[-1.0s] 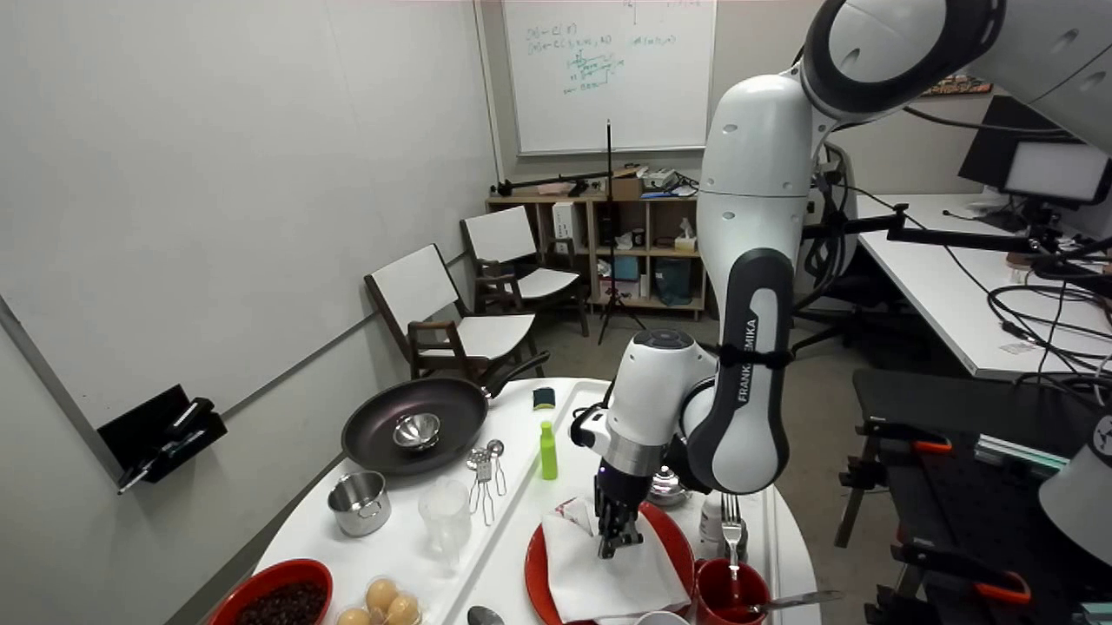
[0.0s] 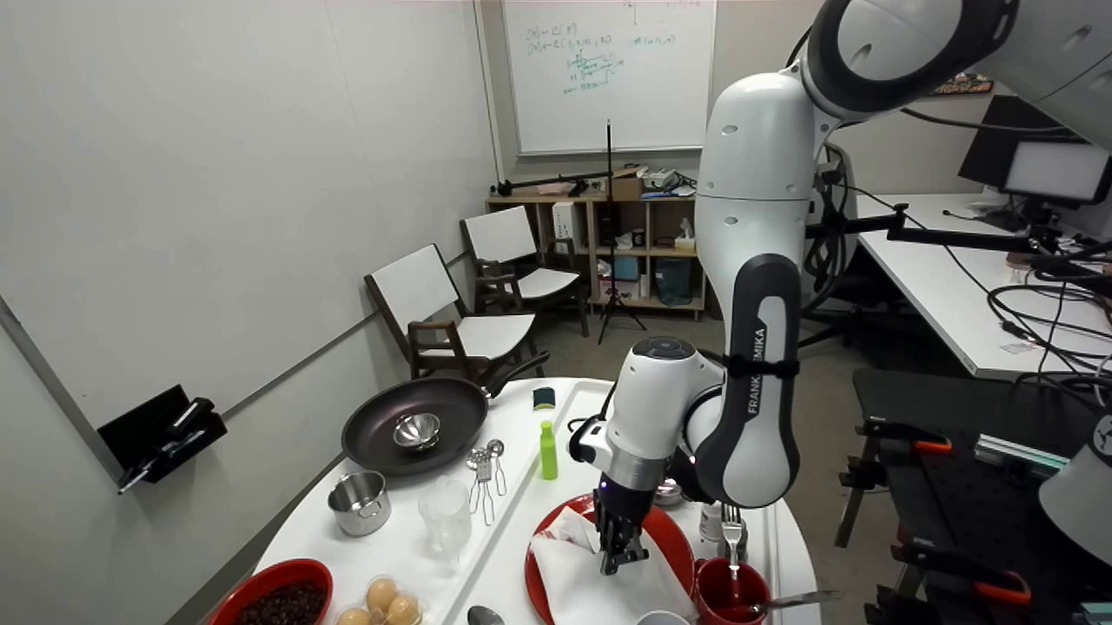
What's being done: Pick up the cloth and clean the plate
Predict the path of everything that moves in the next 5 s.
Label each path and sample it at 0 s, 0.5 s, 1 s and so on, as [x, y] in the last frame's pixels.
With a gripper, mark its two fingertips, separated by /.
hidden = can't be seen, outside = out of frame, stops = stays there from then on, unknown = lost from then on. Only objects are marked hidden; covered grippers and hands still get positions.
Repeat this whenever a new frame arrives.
white cloth with red stripes: [608, 580] [623, 551] [608, 520] [578, 479] [579, 443] [587, 419] [591, 406] stops
gripper: [602, 568]/[605, 572] [618, 526]/[620, 530] [604, 505]/[605, 509] [578, 454]/[579, 458] [585, 422]/[585, 425] [592, 395]/[592, 398] [595, 377]/[593, 379] stops

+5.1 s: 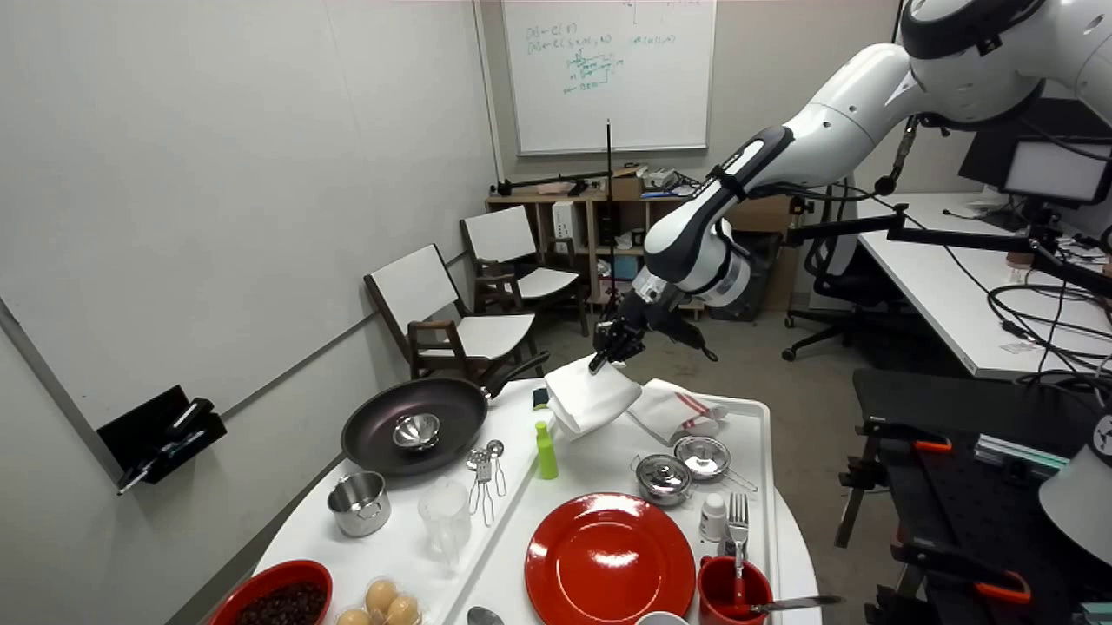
white cloth with red stripes: [591, 398] [594, 397] [613, 390] [628, 388] [640, 393] [645, 396] stops
gripper: [595, 372]/[592, 372] [598, 374]/[595, 373] [621, 371]/[618, 370] [642, 366]/[639, 366] [661, 371]/[657, 372] [670, 382]/[667, 383] [669, 386]/[666, 387] [676, 386]/[658, 390] [683, 378]/[648, 386] [679, 358]/[647, 370] [682, 348]/[657, 368]

